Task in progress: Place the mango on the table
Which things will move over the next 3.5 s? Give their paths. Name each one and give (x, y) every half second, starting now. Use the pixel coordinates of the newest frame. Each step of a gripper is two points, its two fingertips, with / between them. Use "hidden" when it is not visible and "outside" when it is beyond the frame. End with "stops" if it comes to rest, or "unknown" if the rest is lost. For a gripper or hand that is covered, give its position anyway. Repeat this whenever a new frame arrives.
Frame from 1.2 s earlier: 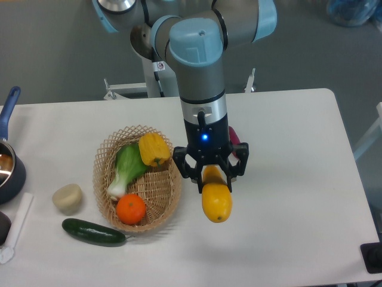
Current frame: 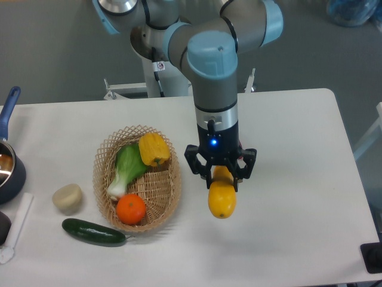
yellow mango: (222, 193) (238, 179) (261, 178) (273, 184) (274, 187) (272, 189) (270, 188) (268, 187)
gripper: (230, 190)/(214, 188) (247, 176)/(233, 172) (266, 175)/(253, 170) (284, 178)/(271, 175) (283, 182)/(265, 178) (282, 184)/(263, 179) (292, 185)/(261, 178) (324, 177)/(285, 172)

